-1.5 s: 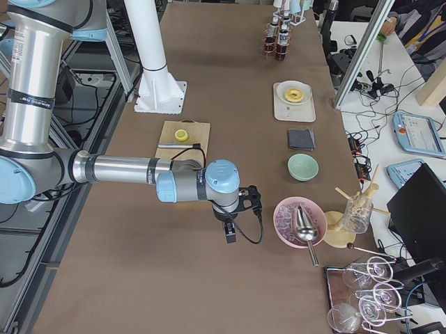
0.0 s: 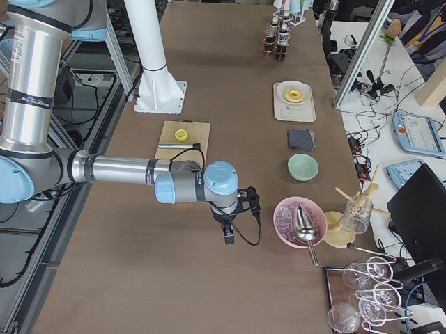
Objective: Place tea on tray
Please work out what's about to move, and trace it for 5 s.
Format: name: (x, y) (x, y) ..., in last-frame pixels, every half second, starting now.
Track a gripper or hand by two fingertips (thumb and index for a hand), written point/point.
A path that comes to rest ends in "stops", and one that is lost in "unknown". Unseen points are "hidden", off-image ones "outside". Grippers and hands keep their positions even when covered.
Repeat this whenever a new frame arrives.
robot's left gripper: outside outside outside outside outside (268, 5)/(264, 11) (273, 11)/(270, 18) (275, 15)/(272, 22) (277, 18)/(274, 24) stops
robot's right gripper: (224, 215)/(229, 239) (223, 216)/(227, 240) (220, 216)/(224, 240) (218, 216)/(222, 240) (216, 212)/(219, 236) (214, 210)/(217, 235) (212, 210)/(215, 234) (211, 210)/(214, 235) (210, 209)/(213, 234) stops

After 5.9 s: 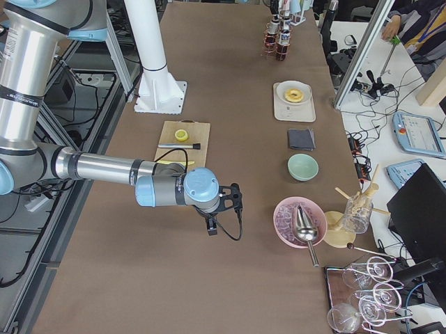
tea bottle with white cap: (271, 34) (269, 23) (267, 13) (260, 17) (249, 32) (237, 59) (230, 76) (228, 82) stops
reacher stick with green handle: (389, 57) (389, 56) (390, 54) (390, 54) (391, 55) (392, 53) (394, 47) (393, 41) (387, 42) (383, 44) (381, 47)
hand on the left: (392, 37)/(385, 39) (396, 34)/(389, 36) (400, 31)/(394, 32) (401, 30)/(395, 31) (400, 32)/(395, 33) (403, 30)/(397, 31) (406, 25)/(400, 26) (408, 22)/(402, 23) (408, 25)/(402, 27) (406, 29)/(401, 31) (403, 33)/(398, 35)
robot's left gripper: (277, 19)/(276, 22) (278, 11)/(277, 14) outside outside (249, 21)/(248, 24) (238, 46)/(238, 49) (234, 61)/(234, 65) (231, 67)/(230, 70) (230, 67)/(229, 71) stops

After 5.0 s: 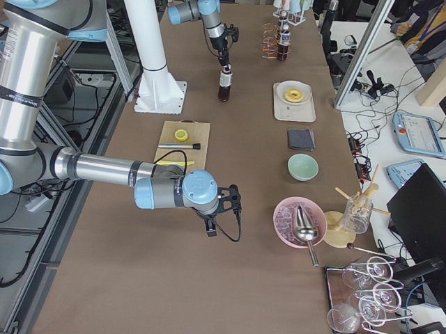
hand on the right: outside outside outside outside outside outside outside outside (429, 26)/(424, 30) (432, 19)/(428, 22) (434, 12)/(431, 14)
robot's left gripper: (228, 69)/(227, 72) (228, 67)/(227, 73) (228, 61)/(227, 69) (240, 42)/(238, 50) (251, 19)/(248, 27) (259, 5)/(255, 12) (261, 4)/(257, 10) (256, 1)/(252, 7) outside/(249, 5) stops
robot's right gripper: (209, 204)/(213, 228) (209, 204)/(213, 228) (217, 196)/(221, 220) (233, 165)/(236, 188) (243, 120)/(244, 140) (236, 92)/(235, 108) (224, 64)/(222, 78) (223, 58)/(221, 70) (225, 63)/(224, 73) (225, 67)/(224, 75) (224, 69)/(224, 75)

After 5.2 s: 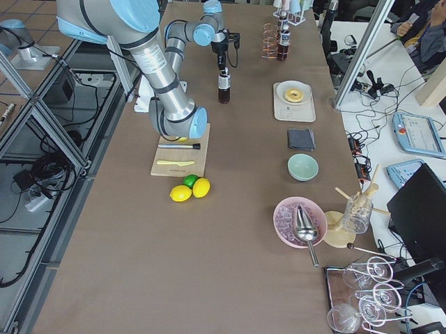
tea bottle with white cap: (224, 86) (228, 83) (235, 82) (261, 84) (287, 86) (292, 92) (297, 98) (297, 100) stops
hand on the right: (436, 8)/(432, 10) (419, 25)/(415, 28) (405, 40)/(400, 44) stops
robot's left gripper: outside/(248, 4) outside/(247, 4) outside/(244, 1) outside outside stops
robot's right gripper: (224, 69)/(224, 74) (225, 69)/(225, 73) (237, 65)/(237, 69) (263, 64)/(263, 68) (289, 68)/(290, 72) (301, 77)/(302, 81) (301, 80)/(303, 84) (301, 82)/(302, 86) (300, 82)/(301, 86) (298, 82)/(300, 86) (298, 76)/(301, 86)

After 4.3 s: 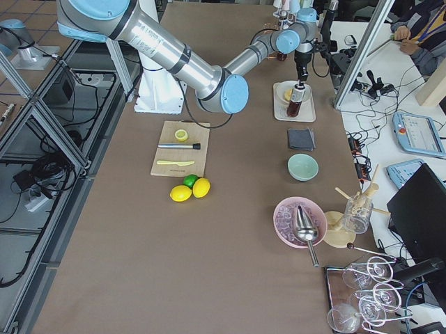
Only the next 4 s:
robot's right gripper: (299, 82)/(301, 86) (298, 81)/(300, 87) (297, 72)/(300, 84) (283, 88)/(286, 102) (263, 134)/(269, 151) (248, 189)/(257, 211) (249, 219)/(259, 243) (248, 217)/(258, 242) (246, 213)/(255, 238)

